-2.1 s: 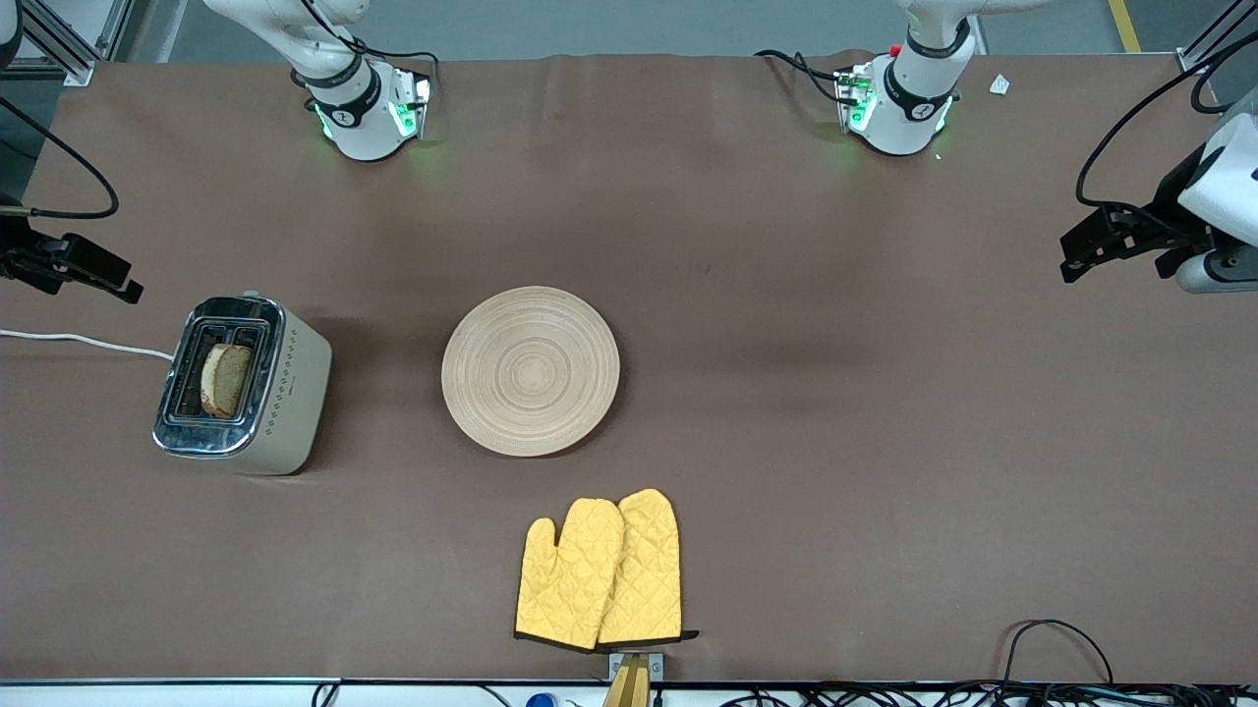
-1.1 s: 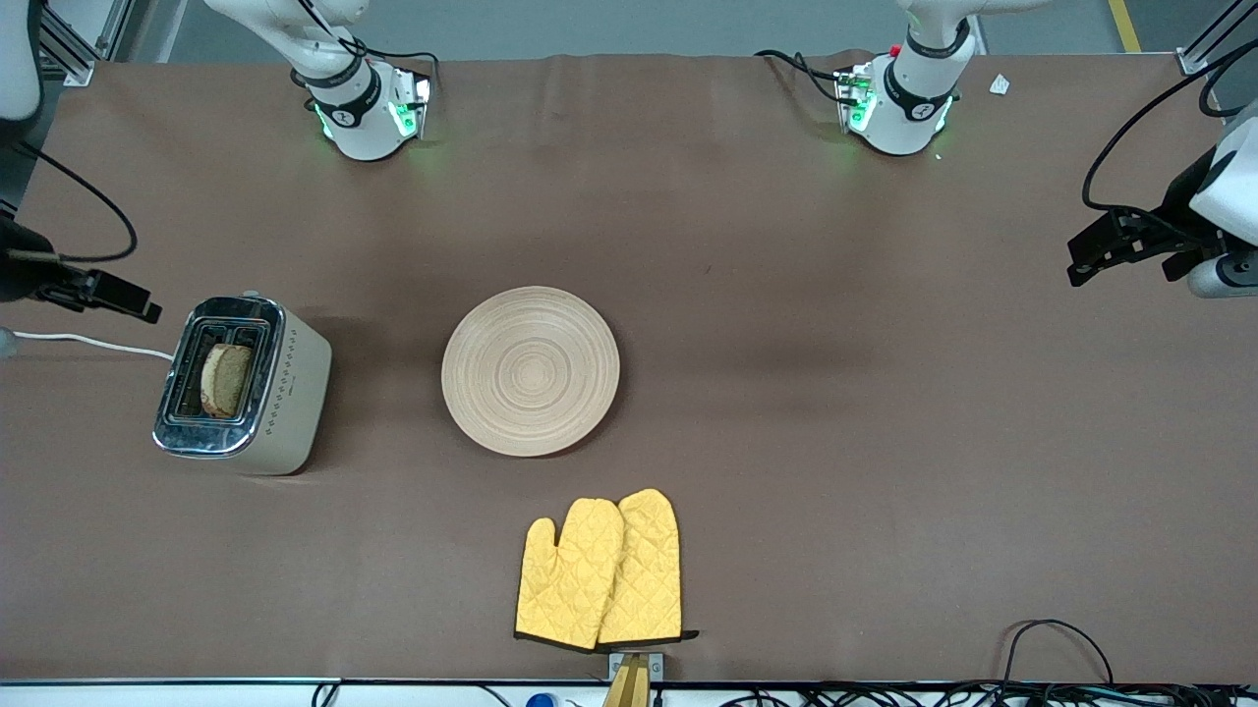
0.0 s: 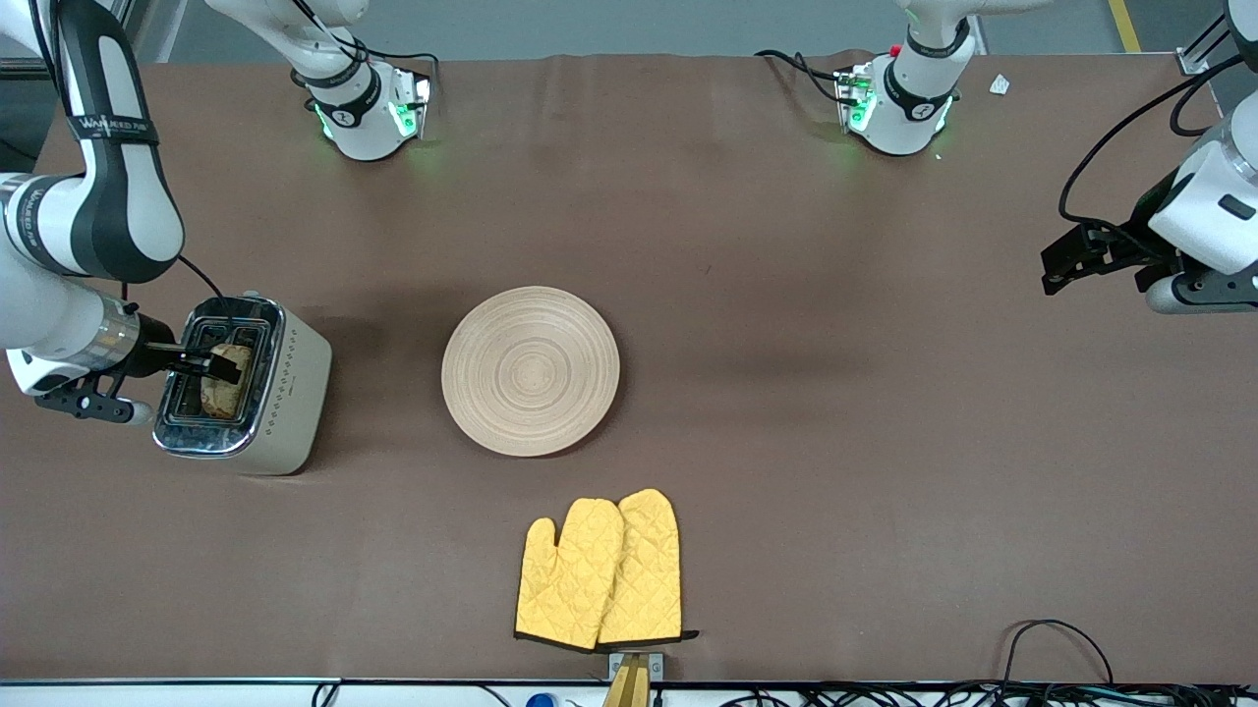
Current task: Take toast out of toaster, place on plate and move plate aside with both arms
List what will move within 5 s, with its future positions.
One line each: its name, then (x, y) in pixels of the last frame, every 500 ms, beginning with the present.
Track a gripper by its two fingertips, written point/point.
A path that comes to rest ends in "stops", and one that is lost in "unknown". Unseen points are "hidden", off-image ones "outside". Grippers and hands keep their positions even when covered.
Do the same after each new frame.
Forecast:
slice of toast: (226, 381) (233, 381) (331, 374) (402, 382) (474, 390) (509, 393) stops
robot's left gripper: (1049, 288)/(1134, 286) (1047, 289)/(1132, 287) (1049, 290)/(1134, 287) (1054, 290)/(1138, 287) (1051, 290)/(1136, 287) (1048, 291)/(1132, 288) (1008, 299)/(1088, 301) (947, 332)/(1013, 335) (873, 352)/(930, 358) (802, 355)/(850, 362) (707, 350)/(752, 357)
robot's right gripper: (194, 369)/(233, 377) (223, 375)/(229, 376) (305, 356)/(312, 357) (485, 370)/(490, 371) (508, 371)/(513, 372) (475, 382)/(479, 382) (454, 370)/(482, 368) (430, 338)/(474, 329) (260, 323)/(315, 322) (75, 242)/(145, 251) outside/(68, 154)

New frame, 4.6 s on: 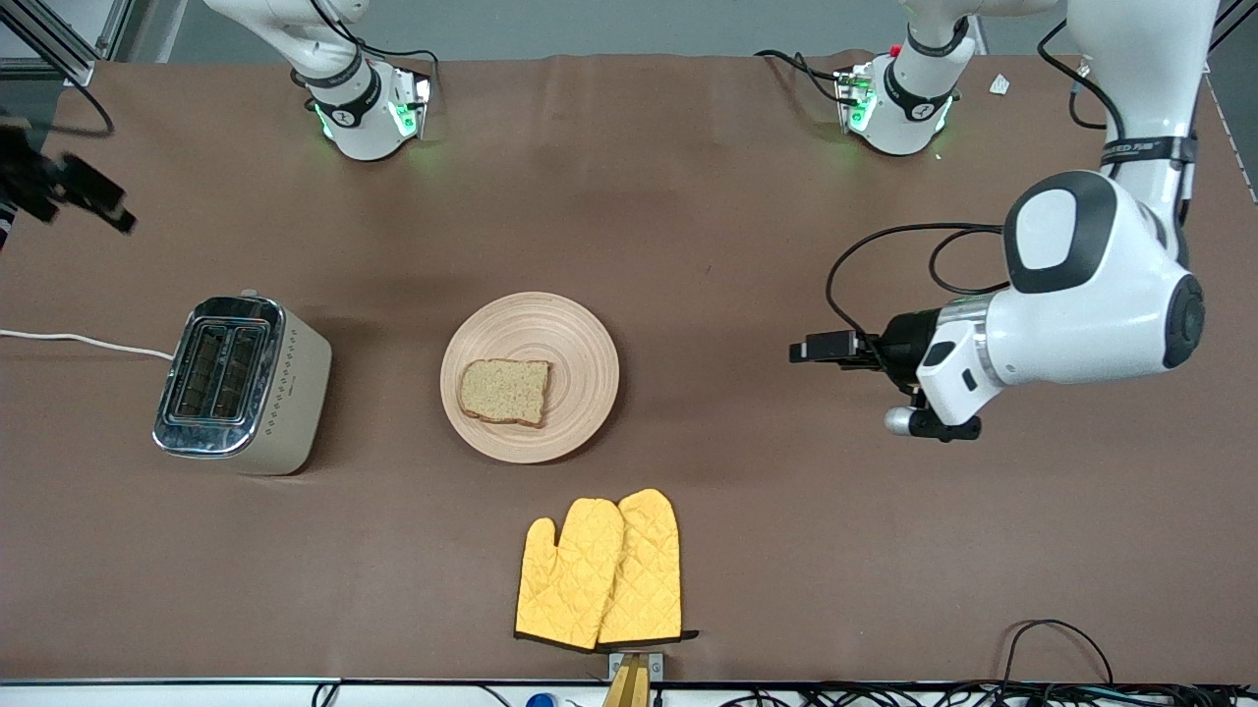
slice of toast: (503, 391) (503, 391) (503, 391) (503, 391) (503, 391) (504, 395) (513, 421) (561, 441) (683, 449) (805, 458) (899, 463)
round wooden plate: (529, 377) (529, 377) (529, 377) (529, 377) (529, 377) (530, 380) (535, 403) (581, 421) (703, 430) (824, 438) (916, 444)
robot's left gripper: (791, 354)/(838, 361) (696, 350)/(740, 356) (652, 352)/(681, 358) (637, 359)/(652, 365) (605, 360)/(619, 366) (600, 368)/(612, 372) (606, 378)/(608, 379) (632, 416)/(634, 417) (783, 441)/(784, 443) (930, 434)/(931, 436) (995, 421)/(996, 422)
robot's right gripper: (56, 217)/(128, 227) outside/(73, 156) (3, 153)/(87, 162) (6, 150)/(91, 158) (17, 152)/(102, 159) (37, 155)/(124, 159) (39, 155)/(125, 159) (42, 155)/(129, 158) (45, 156)/(131, 158) (50, 156)/(137, 157) (56, 156)/(143, 157)

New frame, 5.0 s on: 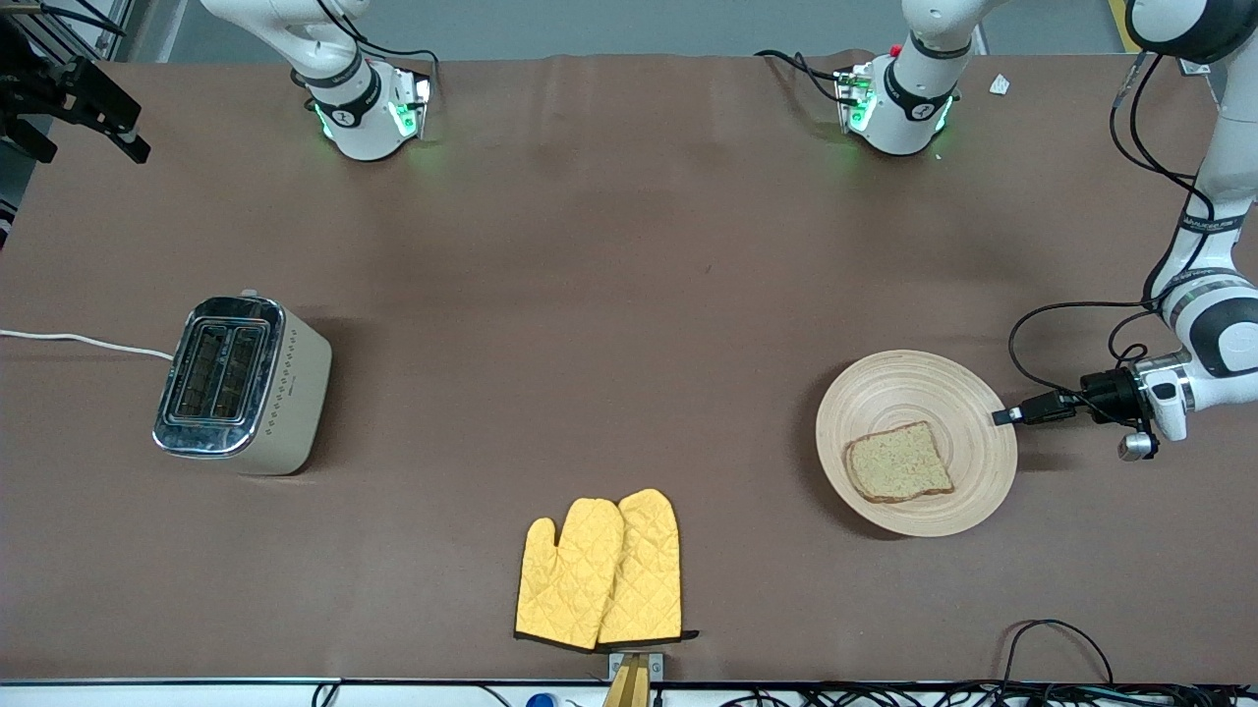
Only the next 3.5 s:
robot's left gripper: (995, 421)/(996, 422) (1000, 412)/(1001, 412) (1038, 417)/(1048, 421) (1070, 407)/(1100, 412) (1042, 360)/(1103, 365) (1048, 271)/(1137, 277) (1060, 196)/(1150, 197) (1060, 197)/(1150, 197)

